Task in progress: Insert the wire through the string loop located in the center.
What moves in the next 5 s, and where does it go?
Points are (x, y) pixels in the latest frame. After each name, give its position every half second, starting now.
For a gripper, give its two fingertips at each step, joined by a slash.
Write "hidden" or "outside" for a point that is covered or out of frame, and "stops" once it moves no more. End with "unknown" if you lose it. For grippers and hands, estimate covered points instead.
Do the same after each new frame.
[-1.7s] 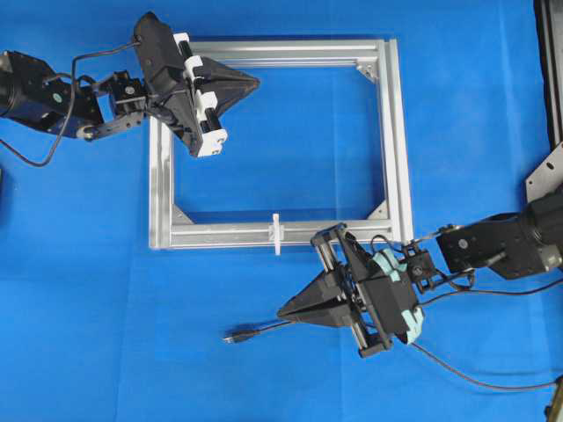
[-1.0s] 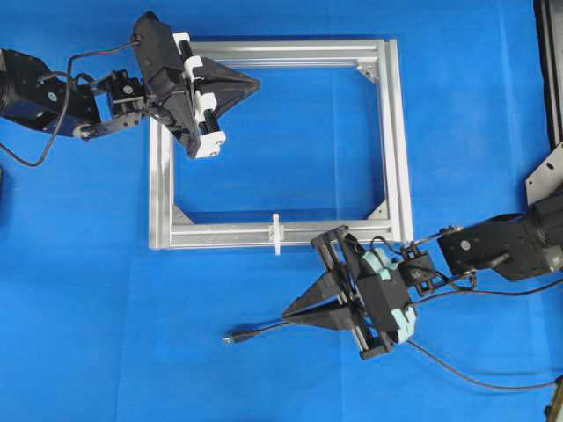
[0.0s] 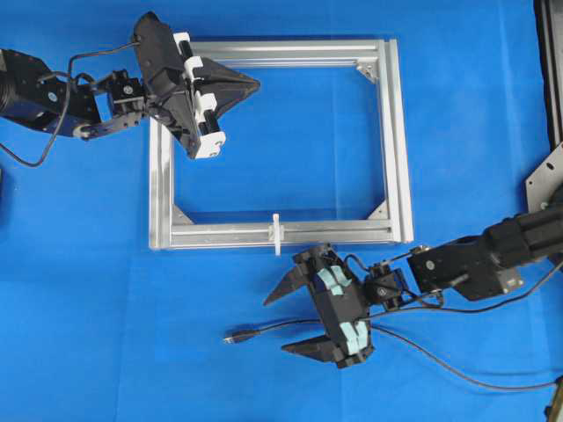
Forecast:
black wire with USB plug: (391, 339) (391, 337) (391, 335) (391, 332) (392, 331) (392, 329) (392, 329) (392, 329) (392, 329) (405, 323) (417, 309)
robot's right gripper: (282, 355)/(264, 303) (277, 351)/(263, 304) (269, 328)/(269, 327) (270, 328)/(270, 326) (272, 327)/(272, 326) (275, 325)/(275, 324) (275, 326)/(275, 324) (275, 326)/(275, 324) (275, 326)/(275, 324) (290, 320)/(290, 319) (342, 302)/(342, 300)

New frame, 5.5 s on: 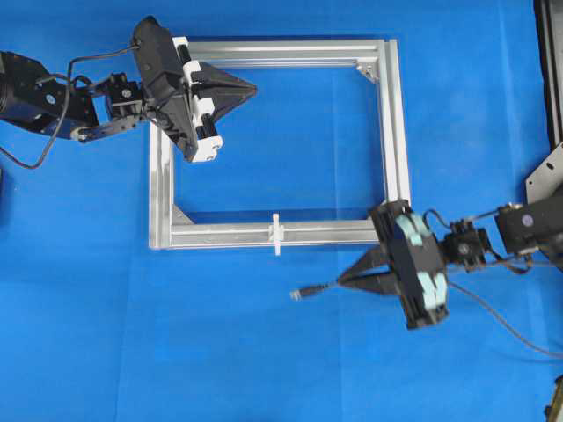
black wire with USB plug: (429, 294) (426, 256) (425, 254) (425, 254) (425, 254) (425, 254) (425, 254) (425, 254) (418, 256) (408, 260) (399, 265)
robot's right gripper: (341, 285)/(340, 284) (335, 238)/(335, 237) (334, 236)/(334, 234) (334, 236)/(334, 234) (335, 235)/(334, 234) (335, 236)/(334, 234) (334, 235)/(334, 234) (334, 236)/(334, 234) (328, 237)/(328, 235) (293, 240)/(293, 239) (281, 242)/(281, 240)

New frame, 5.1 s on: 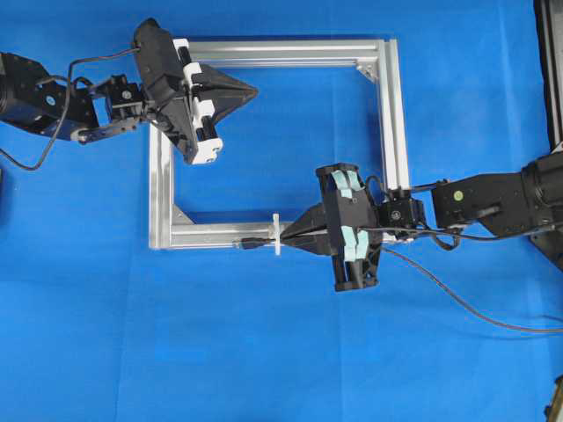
robot's left gripper: (252, 96)/(253, 100) (258, 148)/(258, 151) (249, 239)/(249, 244) (246, 253)/(245, 257) (251, 234)/(245, 277) (253, 226)/(244, 288) (253, 218)/(247, 276) stops

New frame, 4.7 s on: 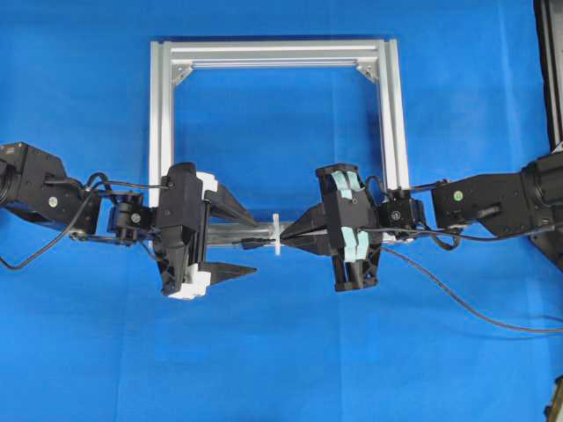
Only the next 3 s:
black wire with USB plug: (397, 266) (397, 266) (398, 268) (398, 268) (392, 270) (361, 276) (336, 274)
robot's left gripper: (252, 220)/(247, 278) (252, 222)/(247, 277) (253, 244)/(252, 253) (253, 244)/(252, 253) (245, 243)/(244, 253) (178, 230)/(177, 239) (131, 226)/(130, 235)
robot's right gripper: (282, 242)/(281, 240) (282, 242)/(281, 240) (282, 243)/(282, 242) (282, 243)/(282, 241) (289, 271)/(284, 212) (310, 267)/(304, 208) (311, 266)/(305, 208)

